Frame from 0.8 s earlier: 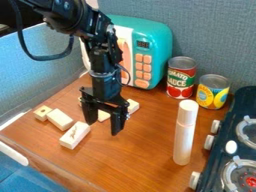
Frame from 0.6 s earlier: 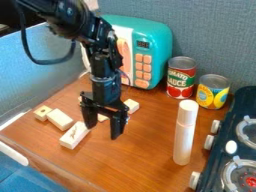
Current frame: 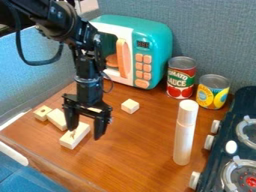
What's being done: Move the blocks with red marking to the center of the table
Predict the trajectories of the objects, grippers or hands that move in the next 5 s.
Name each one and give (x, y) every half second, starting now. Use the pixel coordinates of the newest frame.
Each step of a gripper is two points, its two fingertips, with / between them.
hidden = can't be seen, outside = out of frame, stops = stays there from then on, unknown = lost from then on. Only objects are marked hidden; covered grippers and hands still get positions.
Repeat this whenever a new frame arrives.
wooden block with red marking: (75, 135) (75, 135) (75, 136) (76, 136) (76, 137) (94, 122) (111, 107) (123, 111) (130, 133) (135, 137) (136, 138)
black robot gripper: (72, 129)/(98, 139) (59, 128)/(85, 136) (66, 127)/(88, 134) (73, 127)/(90, 133) (80, 127)/(93, 131) (96, 111)/(111, 116) (113, 95)/(130, 100) (125, 100)/(141, 105) (132, 122)/(146, 127) (133, 115)/(153, 121) (117, 75)/(149, 80)

